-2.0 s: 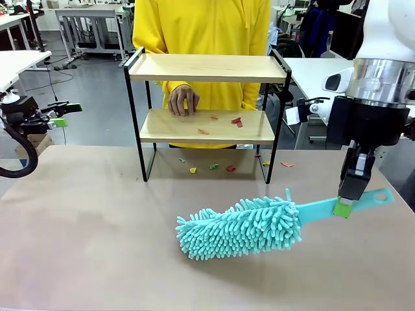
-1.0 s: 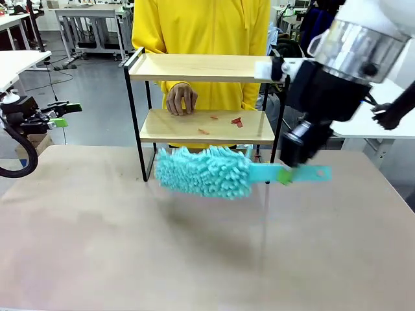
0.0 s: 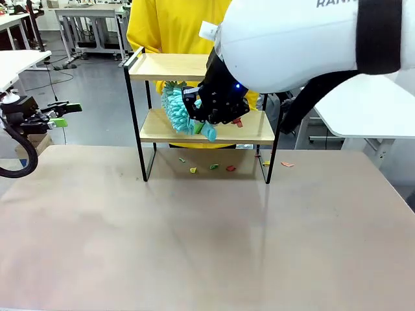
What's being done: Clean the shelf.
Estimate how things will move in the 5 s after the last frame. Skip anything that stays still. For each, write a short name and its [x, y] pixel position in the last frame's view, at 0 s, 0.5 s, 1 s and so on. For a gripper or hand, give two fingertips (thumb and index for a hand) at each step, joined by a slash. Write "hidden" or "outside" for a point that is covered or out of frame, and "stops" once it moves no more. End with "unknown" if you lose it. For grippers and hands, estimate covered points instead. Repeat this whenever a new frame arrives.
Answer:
turquoise microfiber duster: [186, 112] [183, 110] [177, 107] [168, 106] [162, 107] [163, 112] [180, 117] [222, 122] [262, 125] [272, 125] [247, 121]
red scrap: [236, 121] [236, 121] [236, 121] hidden [236, 121] [236, 121] [236, 121] hidden hidden [283, 183] [284, 184]
salmon scrap: [239, 124] [239, 124] [239, 124] hidden [239, 124] [239, 124] [239, 124] hidden hidden [289, 181] [292, 182]
orange scrap: hidden hidden [204, 132] [204, 132] [204, 132] hidden hidden hidden hidden [250, 192] [250, 192]
thin red scrap: hidden hidden [214, 118] hidden hidden hidden hidden hidden hidden [276, 163] [276, 163]
robot's right gripper: [202, 131]/[197, 130] [203, 131]/[198, 130] [188, 125]/[183, 125] [165, 123]/[161, 123] [152, 129]/[147, 128] [153, 141]/[148, 140] [156, 141]/[151, 140] [198, 151]/[194, 150] [259, 162]/[254, 161] [273, 162]/[267, 160] [262, 148]/[257, 147]

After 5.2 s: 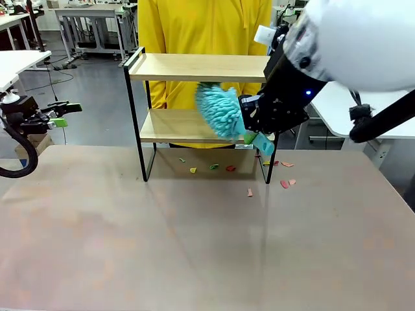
turquoise microfiber duster: [232, 117] [260, 181] [289, 245] [290, 245] [292, 247] stops
hand on the right: outside outside outside outside outside outside [226, 145]/[229, 148] [217, 154]/[220, 161] [217, 152]/[220, 156] stops
robot's right gripper: [254, 142]/[248, 141] [277, 179]/[273, 179] [367, 244]/[366, 246] [360, 254]/[358, 256] [364, 258]/[363, 260] stops

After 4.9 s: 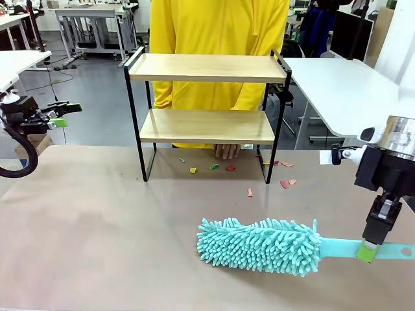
turquoise microfiber duster: [293, 248] [293, 248] [291, 247] [245, 226] [190, 196] [186, 194] [176, 187] [168, 171] [161, 169] [163, 175] [167, 174]
robot's right gripper: [364, 258]/[363, 260] [364, 258]/[363, 260] [364, 258]/[363, 260] [314, 245]/[310, 246] [223, 225]/[218, 225] [215, 222]/[210, 223] [202, 214]/[197, 215] [171, 191]/[166, 191] [154, 187]/[150, 187] [156, 198]/[152, 197] [157, 199]/[153, 198]

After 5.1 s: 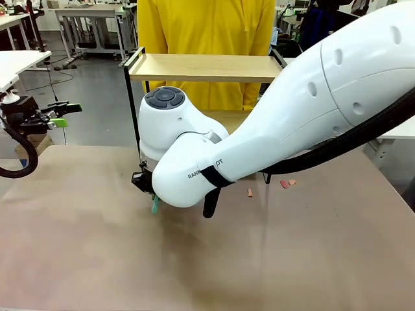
turquoise microfiber duster: [167, 174] [208, 169] [252, 172] [262, 173] [256, 175] [259, 185] [289, 199] [334, 187] [332, 190] [328, 186] [305, 162]
robot's right gripper: [158, 198]/[154, 198] [197, 195]/[193, 194] [257, 202]/[252, 201] [267, 203]/[263, 202] [274, 195]/[269, 195] [289, 203]/[285, 204] [349, 202]/[347, 205] outside outside outside [398, 148]/[398, 151]

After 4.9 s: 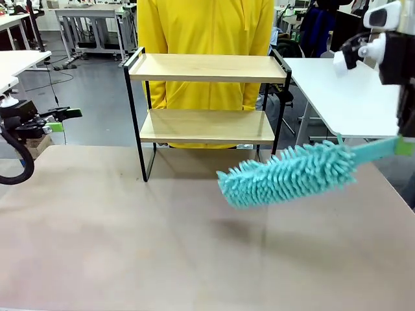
turquoise microfiber duster: [314, 168] [269, 141] [262, 144] [254, 147] [250, 149] stops
robot's left gripper: [65, 125]/[81, 110] [54, 145]/[72, 129] [94, 158]/[98, 141] [116, 157]/[116, 140] [123, 159]/[123, 141] [146, 162]/[149, 141] [160, 169]/[165, 147] [182, 168]/[186, 145] [203, 162]/[204, 152] [205, 169]/[206, 156] [206, 162]/[207, 158]
robot's right gripper: [410, 157]/[411, 161] [341, 130]/[342, 134] [309, 133]/[311, 137] [324, 145]/[326, 149] stops

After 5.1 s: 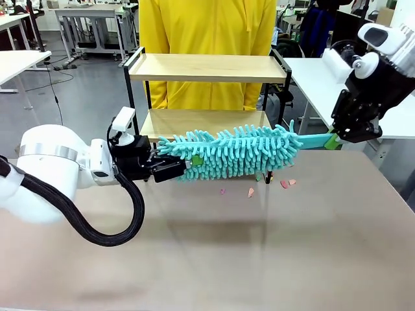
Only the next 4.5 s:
turquoise microfiber duster: [252, 150] [254, 152] [254, 154] [254, 154] [248, 117] [198, 5] hidden [31, 10] [32, 79] [36, 85]
robot's left gripper: [206, 161]/[206, 156] [206, 160]/[206, 156] [206, 161]/[206, 157] [206, 161]/[206, 157] [206, 144]/[206, 140] [173, 20]/[169, 17] outside [11, 5]/[3, 3] [15, 84]/[8, 83] [23, 95]/[17, 93]
robot's right gripper: [324, 144]/[326, 148] [327, 129]/[335, 150] [377, 79]/[382, 96] outside [413, 72]/outside stops

